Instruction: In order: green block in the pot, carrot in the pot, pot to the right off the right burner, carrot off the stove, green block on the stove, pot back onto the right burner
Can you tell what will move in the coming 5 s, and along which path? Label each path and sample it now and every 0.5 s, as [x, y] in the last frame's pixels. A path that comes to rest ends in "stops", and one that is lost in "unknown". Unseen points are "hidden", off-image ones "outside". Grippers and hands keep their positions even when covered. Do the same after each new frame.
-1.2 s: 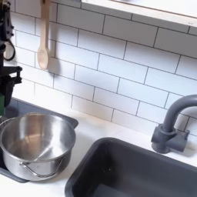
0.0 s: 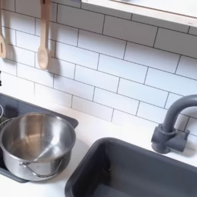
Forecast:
gripper: outside outside outside [10, 94] [31, 101] [46, 114] [64, 130] [63, 144] [59, 146] [55, 152] [55, 155]

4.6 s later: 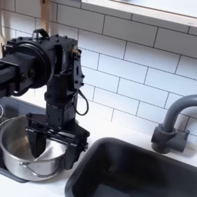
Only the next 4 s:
stainless steel pot: [37, 147] [33, 145] [24, 142] [13, 132] [7, 124] [4, 121] stops
gripper: [54, 153] [56, 155] [50, 149] [37, 132] [33, 122] [27, 119] [25, 118] [23, 112] [22, 104]

